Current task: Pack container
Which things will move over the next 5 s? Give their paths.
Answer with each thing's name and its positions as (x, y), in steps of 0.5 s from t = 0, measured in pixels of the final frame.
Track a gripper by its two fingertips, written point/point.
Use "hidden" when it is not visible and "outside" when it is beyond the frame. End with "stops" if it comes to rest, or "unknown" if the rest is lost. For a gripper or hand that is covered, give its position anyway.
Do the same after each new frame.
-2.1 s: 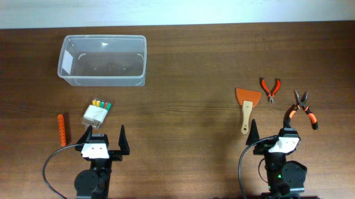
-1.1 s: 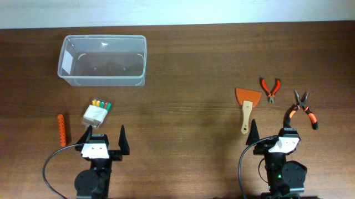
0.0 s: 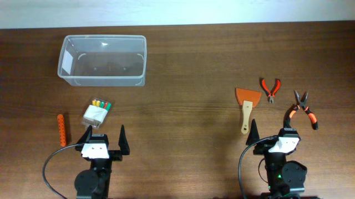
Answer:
clear plastic container: (103, 60) (103, 60) (103, 60) (103, 60) (103, 60) (103, 60) (103, 60) (107, 61) (114, 62) (127, 66) (140, 69)
robot's left gripper: (92, 126)/(122, 126) (92, 126)/(122, 126) (90, 124)/(121, 124) (88, 122)/(119, 122) (96, 83)/(127, 84) (100, 38)/(130, 42) (122, 45)/(133, 45) (139, 56)/(139, 56) (143, 65)/(143, 65) (169, 71)/(169, 71) (176, 74)/(178, 75)
robot's right gripper: (254, 120)/(284, 121) (254, 120)/(284, 121) (254, 120)/(283, 121) (251, 121)/(279, 122) (249, 115)/(278, 116) (245, 98)/(274, 100) (249, 92)/(268, 93) (250, 93)/(266, 94) stops

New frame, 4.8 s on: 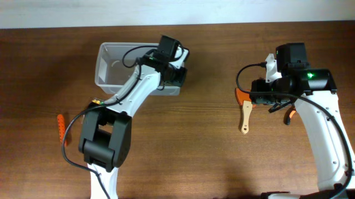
clear plastic container: (139, 69) (141, 69) (141, 69) (141, 69) (141, 69) (143, 70) (151, 72) (168, 77) (177, 80) (180, 82) (183, 83)
robot's left gripper: (180, 76)/(180, 76) (142, 57)/(155, 59) (79, 58)/(87, 56) (75, 59)/(80, 58) (75, 59)/(80, 58) (75, 59)/(80, 58) (75, 59)/(80, 58) (75, 56)/(79, 55) (74, 56)/(79, 55) stops
robot's right gripper: (250, 95)/(266, 96) (249, 96)/(267, 96) (232, 81)/(232, 81) (175, 72)/(175, 72) (171, 81)/(171, 81) (181, 78)/(181, 78) (189, 79)/(189, 79) (211, 85)/(211, 85) (216, 95)/(216, 95) (216, 99)/(216, 99) (216, 75)/(218, 74)

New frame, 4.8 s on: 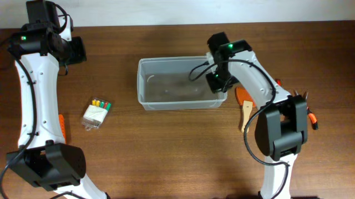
robot's left gripper: (74, 55)/(79, 54) (74, 54)/(81, 52) (88, 51)/(96, 51) (88, 51)/(95, 51) (88, 51)/(95, 51) (87, 51)/(96, 51) (87, 68)/(102, 68) (80, 72)/(104, 73) (82, 99)/(111, 97) (75, 102)/(104, 97) (75, 102)/(104, 97)
robot's right gripper: (219, 89)/(219, 89) (215, 47)/(218, 46) (250, 51)/(250, 51) (235, 78)/(235, 78) (226, 78)/(226, 78) (228, 75)/(232, 74) (261, 50)/(290, 52) (278, 72)/(316, 77) (254, 104)/(284, 108) (240, 111)/(265, 115) (238, 116)/(262, 122)

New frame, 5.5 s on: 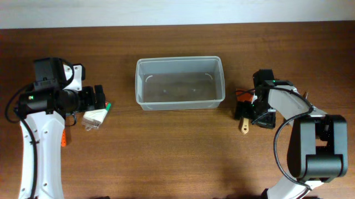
orange scraper with wooden handle: (247, 107) (247, 107) (249, 108) (250, 108) (232, 98) (203, 83) (183, 77) (176, 87) (176, 96) stops
robot's right gripper: (238, 119)/(261, 125) (242, 121)/(255, 123) (246, 122)/(249, 122) (246, 122)/(248, 122) (248, 116)/(249, 117) (227, 83)/(228, 83) (197, 79)/(197, 78) (192, 96)/(193, 91) (190, 92)/(195, 77) (275, 40)/(309, 42) (274, 77)/(299, 87)

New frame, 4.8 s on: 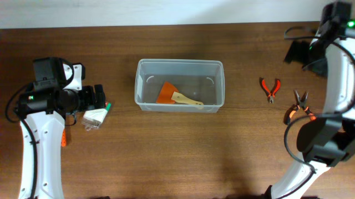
small red cutting pliers: (271, 90) (271, 90) (271, 90) (271, 90) (270, 90) (270, 90) (270, 90) (274, 89) (267, 82) (222, 85) (196, 89)
robot's right gripper: (286, 64)/(313, 75) (269, 82)/(292, 92) (268, 82)/(290, 93) (267, 81)/(288, 93) (268, 83)/(287, 97) (268, 88)/(286, 101) (273, 93)/(280, 97) (276, 95)/(277, 95) (278, 69)/(279, 69) (212, 64)/(212, 64) (197, 95)/(199, 91)

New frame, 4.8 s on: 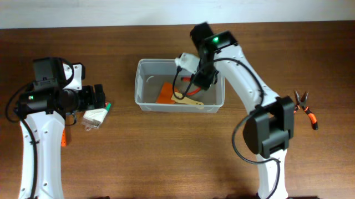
small red cutting pliers: (195, 86) (197, 93) stops
orange and black long-nose pliers: (301, 110) (301, 110) (301, 110) (301, 110) (301, 110) (301, 110) (301, 110) (301, 110) (300, 108) (300, 99) (272, 71)
robot's right gripper: (198, 85)/(198, 85) (199, 93)/(205, 84) (287, 51)/(319, 56) (296, 88)/(321, 103) (284, 97)/(306, 110) (280, 101)/(301, 114) (278, 105)/(299, 117) (283, 108)/(295, 115) (287, 111)/(291, 113) (287, 111)/(287, 112) (272, 61)/(272, 61)

